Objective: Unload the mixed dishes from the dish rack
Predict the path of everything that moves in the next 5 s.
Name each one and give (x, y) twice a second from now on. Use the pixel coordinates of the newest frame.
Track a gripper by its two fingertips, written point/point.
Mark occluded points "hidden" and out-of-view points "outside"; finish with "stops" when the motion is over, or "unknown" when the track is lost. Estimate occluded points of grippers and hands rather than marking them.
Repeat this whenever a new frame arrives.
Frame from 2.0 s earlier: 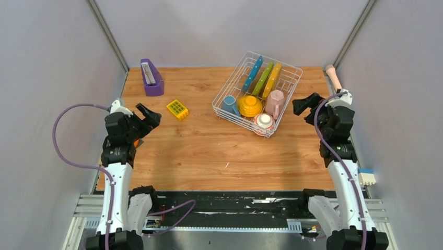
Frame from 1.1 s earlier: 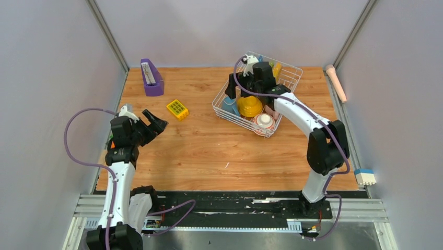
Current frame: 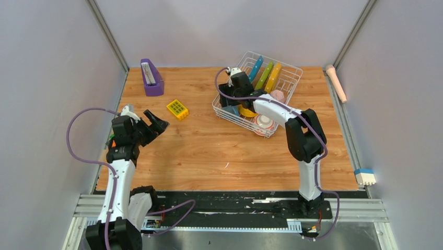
blue mug: (232, 108) (234, 109) (238, 112) (239, 114) (239, 114) (237, 113) (236, 112) (236, 111) (238, 112) (241, 107) (236, 101)
robot's left gripper: (154, 133)/(167, 123) (155, 133)/(168, 123) (156, 133)/(169, 123) (158, 134)/(170, 124) (159, 134)/(171, 124) (159, 134)/(171, 124) (159, 134)/(171, 124) (159, 133)/(171, 123) (159, 133)/(171, 123) (163, 130)/(174, 121) (190, 115)/(198, 114)
robot's right gripper: (222, 101)/(235, 98) (231, 89)/(237, 88) (230, 90)/(245, 89) (235, 104)/(250, 98) (234, 112)/(245, 105) (232, 112)/(243, 105) (229, 112)/(240, 103) (229, 112)/(237, 105) (232, 111)/(243, 104) (235, 106)/(248, 99) (234, 109)/(244, 97)

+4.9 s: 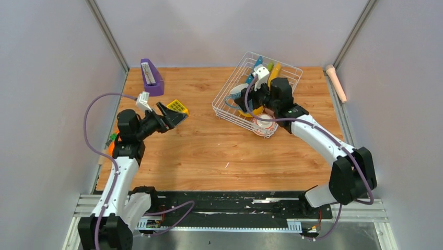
blue mug: (239, 96) (230, 116) (214, 128) (189, 133) (154, 150) (147, 157) stops
robot's left gripper: (178, 119)/(187, 115) (208, 114)/(215, 113) (226, 124)/(226, 124) (185, 132)/(185, 132) (141, 155)/(141, 155) (137, 163)/(140, 159) (127, 159)/(138, 139) (158, 129)/(173, 119) (170, 126)/(184, 119) (170, 128)/(185, 122) (170, 130)/(185, 124)
robot's right gripper: (236, 100)/(249, 91) (230, 127)/(234, 111) (229, 136)/(230, 119) (233, 128)/(244, 110) (241, 114)/(258, 102) (242, 112)/(260, 101) (245, 108)/(264, 101) (251, 102)/(271, 101) (263, 101)/(281, 108) (266, 99)/(285, 104) (264, 101)/(281, 102)

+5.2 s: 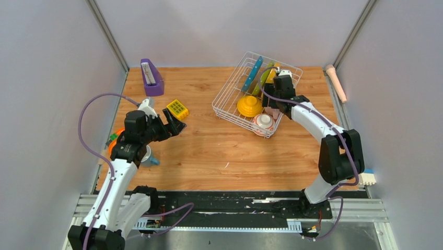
pink mug: (275, 104) (275, 104) (275, 105) (274, 105) (274, 104) (274, 105) (274, 105) (274, 105) (275, 101) (274, 99) (264, 103)
robot's right gripper: (266, 102)/(280, 102) (271, 105)/(281, 106) (272, 107)/(279, 108) (276, 106)/(279, 106) (279, 96)/(279, 96) (272, 102)/(281, 103) (272, 107)/(280, 108) (274, 108)/(279, 109) (283, 102)/(284, 103) (282, 102)/(284, 103) (271, 110)/(273, 111)

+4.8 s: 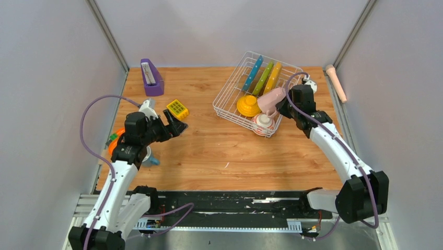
pink mug: (271, 101) (253, 104) (243, 103) (243, 104) (241, 106) (214, 121) (192, 146) (180, 152) (170, 138) (166, 133) (166, 134)
robot's left gripper: (172, 130)/(186, 125) (191, 124)/(202, 120) (218, 105)/(226, 102) (237, 100)/(238, 100) (235, 102)/(235, 102) (204, 119)/(204, 119) (181, 148)/(181, 148) (170, 154)/(170, 154) (158, 138)/(158, 138) (154, 135)/(154, 135) (153, 136)/(156, 134)
robot's right gripper: (277, 106)/(279, 107) (260, 108)/(261, 109) (250, 109)/(251, 111) (247, 115)/(247, 116) (245, 111)/(249, 119) (245, 110)/(255, 118) (257, 106)/(271, 112) (260, 106)/(276, 112) (261, 108)/(278, 115) (260, 111)/(277, 117) (258, 113)/(275, 118)

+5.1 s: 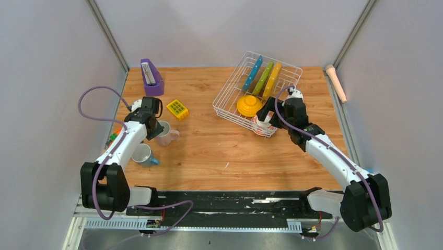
white bowl with red pattern: (262, 124) (262, 124) (262, 124) (262, 124) (262, 124) (263, 124) (263, 124) (263, 122) (261, 118) (258, 113) (251, 109)
robot's left gripper: (152, 136)/(156, 133) (144, 136)/(160, 125) (150, 128)/(167, 118) (156, 131)/(172, 122) (157, 132)/(174, 123) (159, 131)/(175, 123) (159, 131)/(175, 123) (160, 131)/(176, 123) (164, 129)/(180, 121) (173, 124)/(187, 118) (186, 119)/(198, 114)
robot's right gripper: (258, 113)/(275, 119) (255, 113)/(273, 116) (251, 109)/(269, 111) (256, 114)/(272, 116) (259, 115)/(271, 117) (260, 116)/(271, 118) (260, 117)/(270, 118) (261, 116)/(271, 118) (262, 110)/(272, 113) (263, 106)/(272, 110) (258, 99)/(263, 103)

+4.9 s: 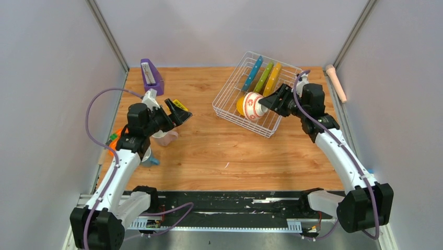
white bowl with red pattern: (254, 106) (245, 115) (237, 123) (235, 125) (235, 126) (221, 132) (209, 149) (196, 156) (186, 160) (182, 160) (182, 160)
robot's left gripper: (179, 120)/(191, 114) (205, 117)/(215, 116) (221, 110)/(228, 114) (232, 116)/(233, 117) (234, 121)/(234, 121) (215, 125)/(215, 125) (200, 151)/(200, 151) (186, 161)/(186, 161) (173, 166)/(176, 165) (163, 165)/(181, 156) (178, 137)/(194, 134)
robot's right gripper: (260, 101)/(267, 104) (250, 104)/(251, 107) (244, 111)/(243, 114) (240, 114)/(238, 118) (239, 109)/(238, 117) (250, 99)/(256, 107) (255, 103)/(266, 110) (258, 104)/(271, 111) (259, 104)/(273, 111) (257, 107)/(272, 113) (245, 103)/(263, 107)

